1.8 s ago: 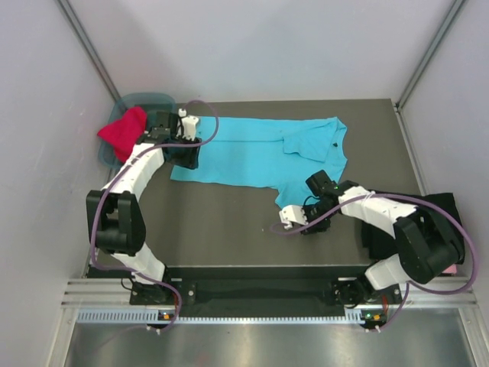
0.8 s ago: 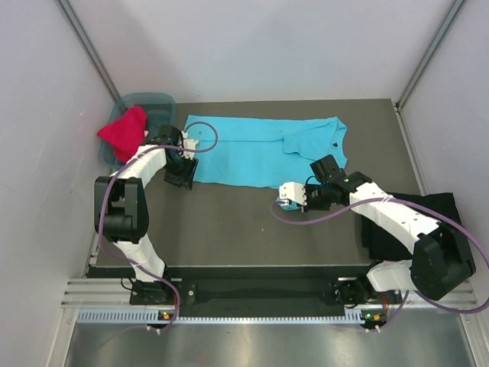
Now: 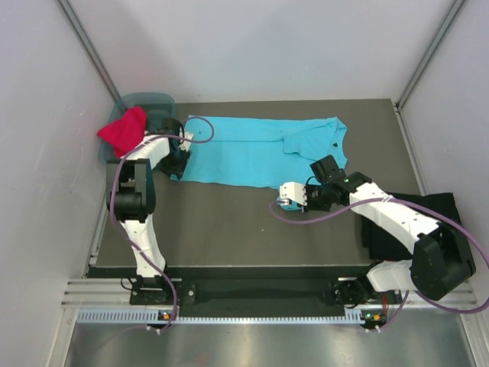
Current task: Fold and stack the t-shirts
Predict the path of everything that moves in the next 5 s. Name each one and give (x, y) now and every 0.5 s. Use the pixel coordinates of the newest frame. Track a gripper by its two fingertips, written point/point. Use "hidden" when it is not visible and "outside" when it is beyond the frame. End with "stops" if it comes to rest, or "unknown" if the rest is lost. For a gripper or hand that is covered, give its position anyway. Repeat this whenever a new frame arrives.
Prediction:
turquoise t-shirt: (267, 154) (267, 154) (267, 154) (265, 152) (263, 150) (263, 150) (263, 151) (264, 151) (264, 148) (266, 141) (268, 141)
robot's left gripper: (171, 176)/(180, 179) (172, 175)/(178, 177) (176, 177)/(176, 177) (176, 162)/(176, 162) (178, 152)/(181, 153) (178, 177)/(184, 179) (170, 178)/(177, 181) (176, 181)/(176, 182) (173, 168)/(173, 168) (173, 149)/(173, 149) (184, 144)/(184, 144)
robot's right gripper: (311, 204)/(311, 204) (312, 206)/(312, 206) (313, 199)/(313, 199) (332, 154)/(332, 154) (328, 142)/(328, 142) (327, 142)/(327, 142) (327, 146)/(327, 146) (327, 146)/(327, 146) (328, 144)/(328, 144) (333, 124)/(333, 124) (328, 122)/(328, 122)

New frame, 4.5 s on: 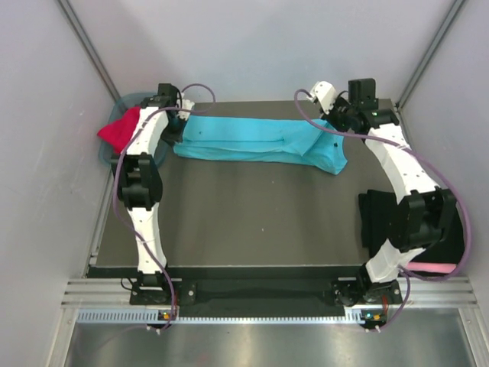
robot's left gripper: (174, 146)/(174, 146) (184, 144)/(184, 144) (183, 138)/(183, 138) (182, 139)/(182, 139) (182, 133)/(182, 133) (178, 128)/(184, 131) (192, 143)/(193, 144) (191, 148)/(193, 149) stops
robot's right gripper: (333, 121)/(333, 121) (328, 121)/(328, 121) (326, 111)/(326, 111) (329, 110)/(329, 110) (327, 111)/(327, 111) (326, 113)/(331, 108) (309, 137)/(312, 132) (300, 147)/(304, 139) (300, 144)/(301, 142) (290, 131)/(292, 128) (292, 121)/(299, 111)

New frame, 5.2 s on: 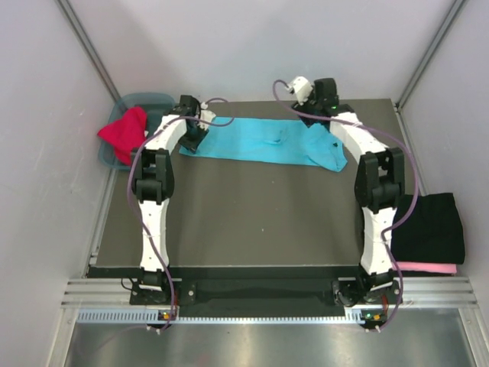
robot's left gripper: (190, 150)/(195, 153) (191, 148)/(196, 152) (190, 147)/(195, 150) (190, 147)/(194, 150) (190, 147)/(194, 150) (190, 146)/(195, 150) (188, 140)/(194, 150) (191, 150)/(195, 160) (193, 159)/(193, 159) (191, 172)/(193, 175) (186, 146)/(190, 149)
robot's right gripper: (304, 118)/(314, 109) (329, 152)/(337, 147) (335, 168)/(341, 165) (333, 172)/(336, 171) (342, 166)/(342, 166) (346, 164)/(348, 163) (345, 153)/(348, 152) (343, 152)/(346, 151) (338, 150)/(342, 149) (341, 132)/(345, 130) (335, 138)/(339, 136)

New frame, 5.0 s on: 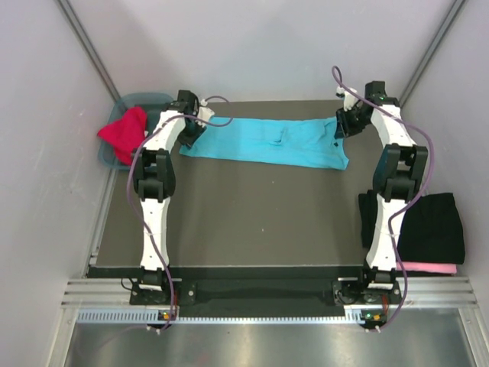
turquoise t-shirt: (267, 141) (267, 141) (267, 141) (266, 144) (260, 155) (258, 157) (258, 157) (258, 157) (258, 157) (258, 160) (257, 168)
robot's left gripper: (186, 146)/(190, 149) (183, 147)/(188, 151) (186, 152)/(186, 152) (184, 161)/(184, 161) (181, 193)/(181, 193) (174, 185)/(181, 188) (182, 188)/(189, 192) (179, 197)/(186, 202) (179, 200)/(179, 200) (184, 209)/(184, 209) (194, 227)/(194, 227)
robot's right gripper: (335, 138)/(339, 136) (335, 138)/(340, 136) (335, 138)/(340, 136) (334, 138)/(340, 135) (332, 130)/(338, 127) (323, 133)/(330, 129) (325, 136)/(333, 132) (324, 142)/(333, 138) (327, 137)/(336, 133) (329, 134)/(338, 130) (322, 141)/(331, 137)

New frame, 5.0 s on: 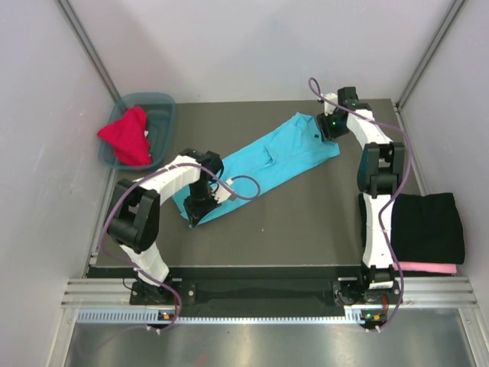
turquoise t-shirt: (257, 167) (257, 170) (263, 176) (265, 180) (272, 181) stops
robot's left gripper: (194, 227)/(194, 227) (202, 232)/(202, 232) (243, 242)/(243, 242) (270, 250)/(270, 250) (281, 228)/(284, 240) (224, 144)/(240, 149) (219, 220)/(232, 214) (219, 247)/(230, 239) (225, 247)/(235, 241) (228, 245)/(234, 241) (232, 243)/(232, 243)
robot's right gripper: (322, 141)/(332, 137) (319, 139)/(319, 139) (302, 124)/(303, 124) (291, 113)/(291, 113) (291, 104)/(308, 93) (322, 65)/(348, 60) (292, 222)/(308, 226) (291, 248)/(305, 253) (283, 250)/(295, 255) (282, 252)/(290, 255) (286, 251)/(286, 251)

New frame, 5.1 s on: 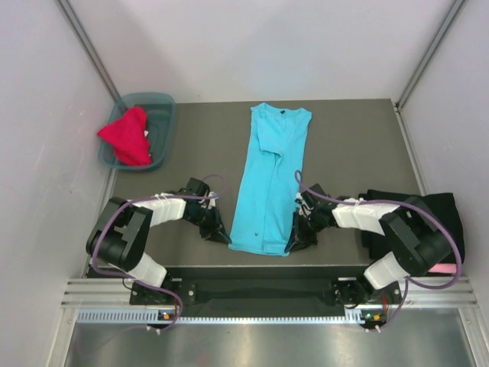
turquoise t-shirt: (272, 180) (274, 166) (276, 158) (277, 153) stops
robot's left gripper: (231, 242)/(231, 242) (239, 205)/(239, 205) (248, 172)/(248, 172) (247, 158)/(247, 158) (248, 155)/(248, 155) (237, 152)/(249, 149) (229, 179)/(239, 173) (237, 191)/(247, 184) (246, 190)/(248, 189) (247, 185)/(247, 185) (250, 175)/(250, 175)
robot's right gripper: (287, 250)/(287, 250) (294, 220)/(294, 220) (303, 190)/(303, 190) (299, 168)/(299, 168) (300, 165)/(300, 165) (297, 161)/(307, 164) (302, 197)/(312, 203) (292, 194)/(300, 200) (292, 194)/(295, 198) (295, 194)/(295, 194) (301, 195)/(301, 195)

